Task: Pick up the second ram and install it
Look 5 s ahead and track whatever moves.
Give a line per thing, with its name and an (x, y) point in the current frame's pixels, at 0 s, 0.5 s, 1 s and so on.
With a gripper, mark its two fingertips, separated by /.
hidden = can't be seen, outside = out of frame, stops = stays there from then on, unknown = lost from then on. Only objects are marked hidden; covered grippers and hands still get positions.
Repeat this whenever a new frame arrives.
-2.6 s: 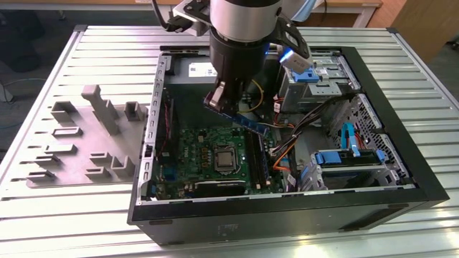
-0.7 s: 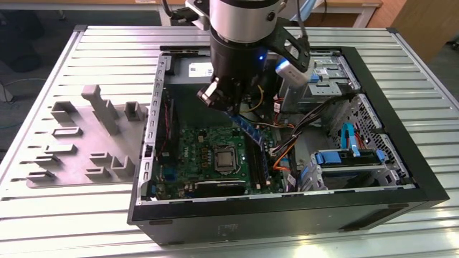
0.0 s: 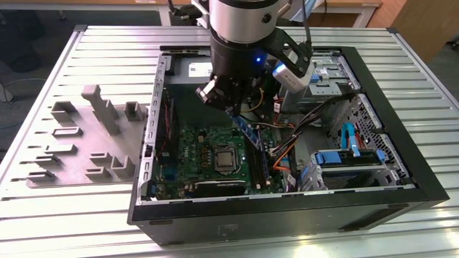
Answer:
gripper: (234, 123)/(233, 123) (235, 123)/(234, 123) (236, 123)/(235, 124) (237, 124)/(236, 124) (237, 124)/(236, 124) (238, 125)/(237, 125) (239, 125)/(238, 125) (239, 125)/(238, 125) (240, 126)/(239, 126) stops

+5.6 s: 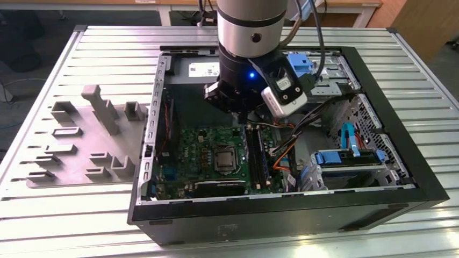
blue RAM stick: (243, 129) (245, 130) (247, 132) (249, 133) (249, 135) (249, 136) (249, 138) (249, 139) (248, 141) stops
gripper: (243, 130)/(242, 130) (245, 131)/(244, 131) (248, 132)/(247, 132) (249, 133)/(248, 133) (249, 134)/(248, 134) (249, 136)/(248, 136) (249, 137)/(248, 137) (249, 139)/(248, 139) (248, 142)/(248, 142) stops

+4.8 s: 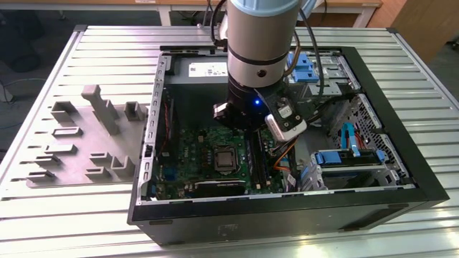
blue RAM stick: (247, 143) (248, 144) (249, 145) (251, 146) (252, 147) stops
gripper: (248, 144)/(248, 144) (249, 146)/(248, 146) (250, 147)/(249, 147) (252, 148)/(251, 149) (253, 150)/(253, 150) stops

